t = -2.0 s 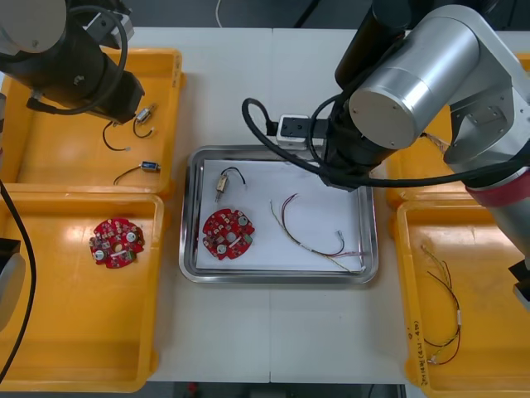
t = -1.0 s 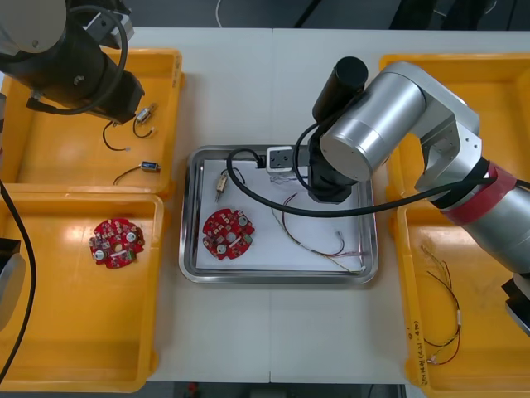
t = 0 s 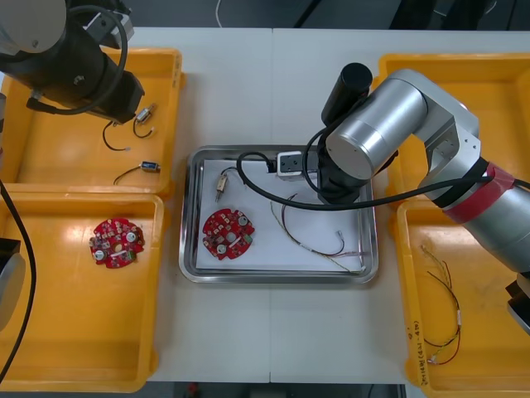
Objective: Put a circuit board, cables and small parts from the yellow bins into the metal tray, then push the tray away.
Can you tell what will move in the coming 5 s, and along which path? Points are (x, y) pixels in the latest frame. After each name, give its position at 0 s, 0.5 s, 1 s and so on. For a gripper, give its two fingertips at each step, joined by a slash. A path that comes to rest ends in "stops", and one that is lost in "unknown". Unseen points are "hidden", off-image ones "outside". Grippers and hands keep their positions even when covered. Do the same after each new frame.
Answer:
small solenoid with black lead: (119, 124) (119, 124) (119, 124) (119, 124) (119, 124) (119, 124) (119, 124) (130, 129) (159, 141) (198, 157) (238, 173)
robot's left gripper: (126, 114)/(119, 112) (126, 114)/(119, 112) (126, 114)/(119, 112) (126, 114)/(119, 112) (126, 114)/(119, 112) (126, 114)/(119, 112) (127, 114)/(120, 112) (134, 116)/(127, 113) (173, 126)/(166, 124) (220, 142)/(214, 139) (249, 168)/(243, 165)
robot's right gripper: (325, 195)/(325, 171) (326, 194)/(325, 169) (331, 191)/(330, 173) (331, 184)/(331, 183) (330, 195)/(328, 170) (339, 205)/(336, 179) (349, 207)/(346, 181) (368, 161)/(373, 132) (423, 129)/(442, 104) (488, 137)/(519, 123) outside

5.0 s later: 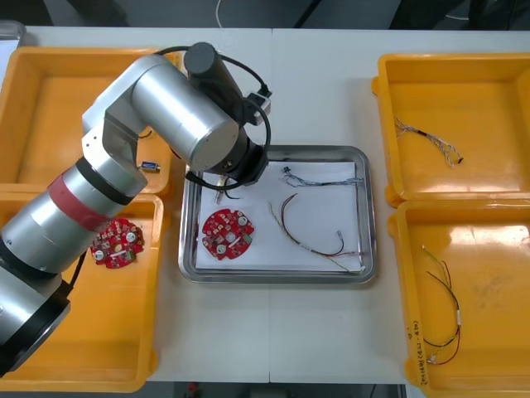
small solenoid with black lead: (238, 173) (244, 181) (248, 184) stops
robot's left gripper: (249, 168)/(243, 165) (254, 180)/(249, 177) (262, 184)/(241, 172) (254, 183)/(232, 170) (200, 168)/(174, 155) (130, 172)/(103, 163) (67, 193)/(38, 186) (23, 219)/outside (16, 232)/outside stops
robot's right gripper: outside outside outside outside outside outside (511, 235)/outside (439, 229)/(464, 212) (374, 238)/(386, 208) (321, 244)/(328, 215) (290, 266)/(290, 236)

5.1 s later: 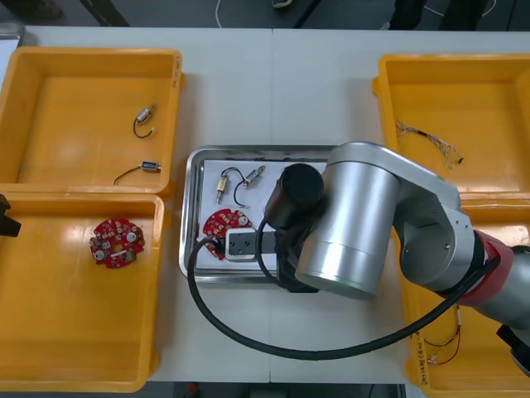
white wire bundle: hidden (322, 179) (322, 179) (322, 177) (320, 172) (320, 169) (319, 152) (324, 136) (328, 120) (327, 111) (326, 103)
small solenoid with black lead: (248, 182) (248, 182) (248, 182) (248, 181) (248, 177) (247, 174) (248, 159) (254, 141) (259, 123) hidden hidden
small solenoid with black lead: (226, 182) (226, 182) (226, 182) (226, 181) (225, 179) (225, 175) (226, 160) (232, 142) (238, 124) (238, 114) (237, 105)
round red circuit board: (228, 234) (228, 234) (228, 234) (228, 233) (229, 229) (229, 226) (231, 208) (234, 188) (237, 168) (236, 157) (235, 146)
red, black and yellow cable: hidden (310, 237) (310, 237) (310, 235) (310, 229) (310, 225) (310, 206) (313, 187) (315, 168) (314, 158) (312, 148)
metal tray with white liner: (278, 214) (278, 214) (278, 214) (278, 212) (278, 208) (278, 203) (279, 186) (283, 167) (288, 148) (286, 137) (285, 127)
robot's right gripper: (289, 270)/(288, 240) (289, 289)/(287, 260) (275, 288)/(274, 260) (275, 286)/(273, 259) (279, 277)/(279, 268) (279, 272)/(279, 264) (281, 249)/(281, 241) (285, 228)/(285, 221) (290, 207)/(290, 200) (288, 195)/(288, 188) (286, 184)/(286, 178)

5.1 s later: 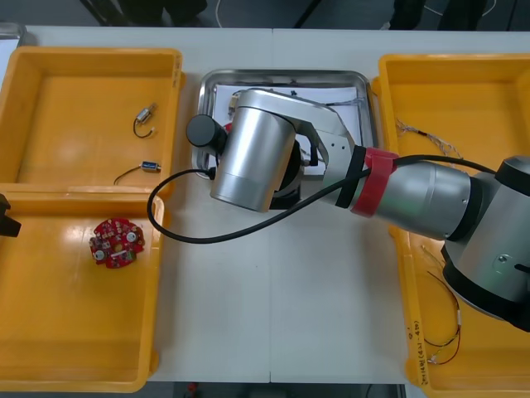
white wire bundle: (326, 101) (322, 93) (321, 84) (320, 74) (315, 67) (315, 63) stops
small solenoid with black lead: hidden hidden hidden (255, 72) (251, 66) (250, 64) stops
small solenoid with black lead: (237, 103) (233, 94) (233, 83) (234, 72) (230, 66) (230, 64) stops
round red circuit board: (234, 143) (231, 135) (231, 123) (232, 111) (230, 106) (231, 104) stops
red, black and yellow cable: (311, 145) (307, 136) (306, 126) (307, 114) (303, 108) (304, 105) stops
metal tray with white liner: (284, 124) (280, 116) (279, 105) (279, 94) (275, 88) (276, 85) stops
robot's right gripper: (285, 182)/(285, 175) (281, 171)/(281, 165) (275, 158)/(275, 152) (276, 147)/(277, 141) (270, 134)/(270, 129) (275, 134)/(275, 127) (274, 145)/(276, 121) (283, 141)/(290, 113) (304, 121)/(327, 102) (379, 123)/(408, 112) (469, 152)/(499, 149)

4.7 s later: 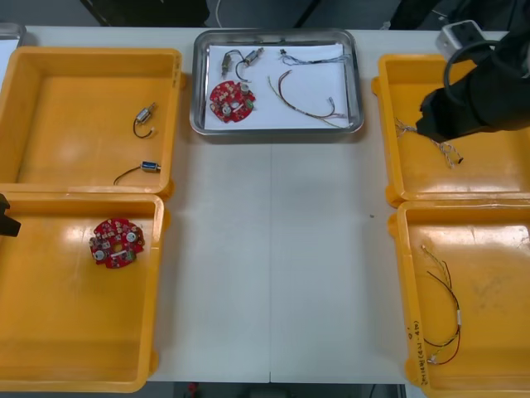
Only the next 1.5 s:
robot's right gripper: (419, 130)/(448, 122) (501, 172)/outside (523, 217)/outside (522, 224)/outside

